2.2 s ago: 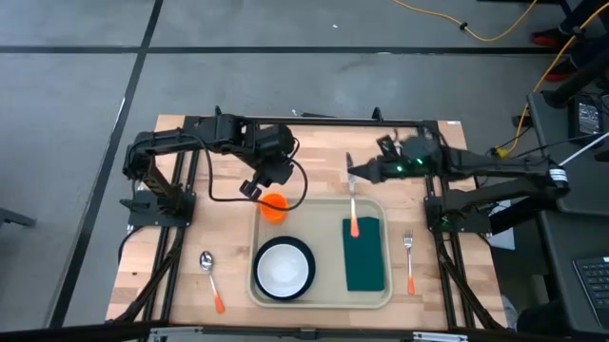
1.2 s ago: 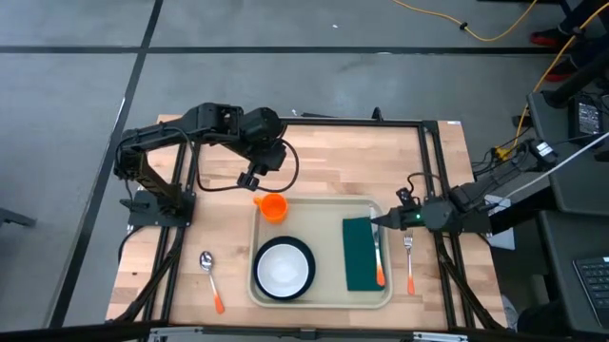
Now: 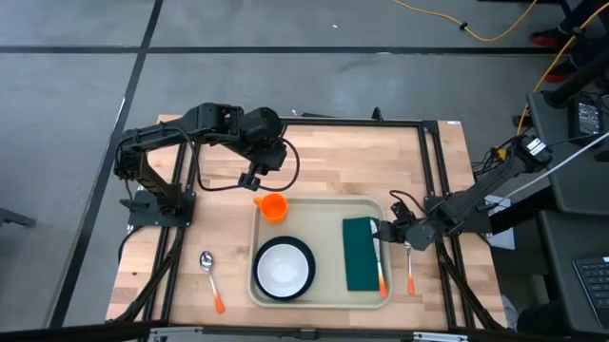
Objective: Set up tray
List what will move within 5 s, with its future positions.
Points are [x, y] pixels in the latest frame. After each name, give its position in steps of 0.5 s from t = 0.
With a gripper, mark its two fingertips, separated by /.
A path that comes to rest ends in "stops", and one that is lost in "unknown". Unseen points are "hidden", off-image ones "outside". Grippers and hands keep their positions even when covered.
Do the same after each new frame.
robot's right gripper: [373, 236]/[373, 236] [373, 235]/[373, 235] [375, 235]/[375, 235] [373, 235]/[373, 235] [371, 236]/[371, 236] [371, 235]/[371, 235] [371, 234]/[373, 235] [361, 236]/[363, 236] [357, 241]/[357, 241] [358, 245]/[358, 245] [364, 246]/[364, 246]

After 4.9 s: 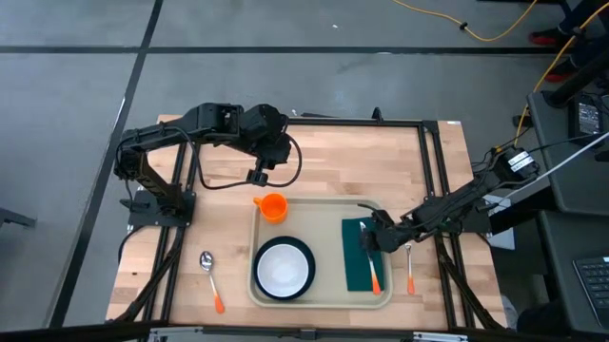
robot's left gripper: [288, 154]/[286, 162] [288, 153]/[286, 160] [289, 155]/[287, 162] [264, 135]/[262, 145] [234, 144]/[234, 152] [241, 180]/[242, 182] [242, 226]/[242, 226] [243, 258]/[243, 258] [223, 283]/[224, 283] [224, 280]/[224, 280] [227, 286]/[228, 286]
robot's right gripper: [362, 246]/[362, 246] [365, 246]/[365, 246] [356, 242]/[356, 242] [371, 198]/[371, 198] [383, 182]/[383, 182] [381, 190]/[381, 190] [381, 196]/[381, 196] [381, 201]/[381, 201] [381, 204]/[381, 204] stops

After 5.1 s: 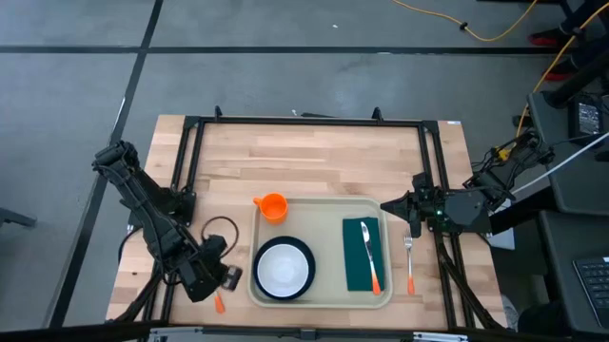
robot's left gripper: [226, 282]/[226, 282] [231, 278]/[231, 278] [234, 269]/[235, 269] [243, 263]/[244, 263] [229, 255]/[229, 255] [209, 279]/[209, 280] [222, 276]/[215, 282] [210, 279]/[200, 285] [217, 282]/[208, 287] [218, 282]/[209, 287] [222, 267]/[213, 274]

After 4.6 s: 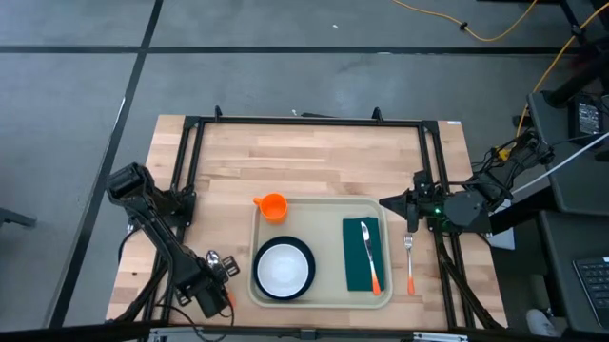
spoon with orange handle: [221, 279] [222, 279] [223, 277] [231, 268] [261, 228] [291, 189] [293, 178] [303, 176] [318, 177] [323, 176] [326, 180]
robot's left gripper: [219, 281]/[210, 287] [223, 266]/[213, 273] [222, 267]/[214, 272] [218, 269]/[218, 269] [229, 255]/[228, 255] [299, 199]/[299, 199] [304, 179]/[304, 179] [314, 176]/[314, 177] [327, 176]/[327, 177] [331, 175]/[331, 175] [333, 178]/[332, 178]
robot's right gripper: [380, 202]/[380, 202] [378, 204]/[378, 204] [376, 205]/[377, 205] [377, 205]/[377, 205] [377, 205]/[377, 205] [374, 202]/[374, 202] [384, 175]/[382, 170] [379, 156]/[373, 153] [348, 170]/[344, 170] [349, 168]/[344, 167] [345, 173]/[339, 172]

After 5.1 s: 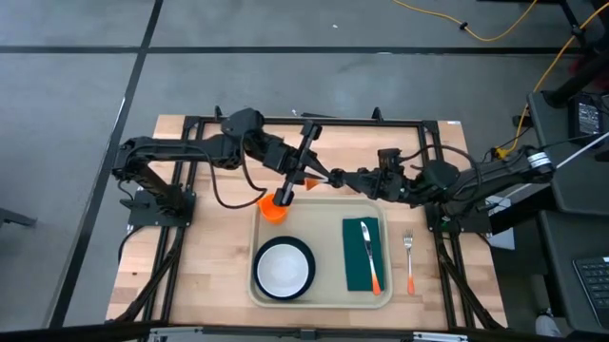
spoon with orange handle: [326, 181] [327, 181] [320, 173] [317, 175] [317, 178] [318, 178] [323, 179] [321, 178] [324, 180] [322, 187] [327, 215]
robot's left gripper: [334, 180]/[334, 181] [335, 181]/[334, 182] [327, 173]/[326, 173] [325, 178]/[325, 178] [326, 181]/[325, 181] [326, 181]/[326, 181] [331, 182]/[331, 182] [331, 179]/[331, 179] [332, 171]/[330, 175] [325, 148]/[314, 168] [283, 133]/[273, 152]
robot's right gripper: [341, 174]/[336, 174] [341, 177]/[335, 176] [342, 178]/[336, 177] [342, 179]/[336, 177] [342, 179]/[336, 177] [341, 178]/[337, 177] [341, 178]/[337, 178] [339, 180]/[337, 179] [339, 180]/[339, 179] [344, 180]/[343, 180] [352, 208]/[352, 208]

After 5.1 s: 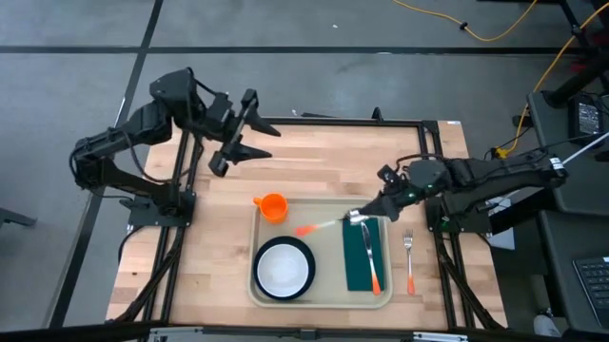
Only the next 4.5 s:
spoon with orange handle: [332, 223] [362, 247] [368, 254] [364, 254] [362, 258] [360, 263] [361, 262] [364, 258] stops
robot's left gripper: [281, 135]/[272, 154] [284, 138]/[276, 156] [285, 133]/[279, 151] stops
robot's right gripper: [359, 212]/[359, 212] [381, 226]/[381, 225] [381, 227]/[381, 226] [367, 226]/[367, 226] [369, 235]/[369, 235] [361, 237]/[361, 237] [354, 233]/[354, 232] [362, 230]/[362, 230] stops

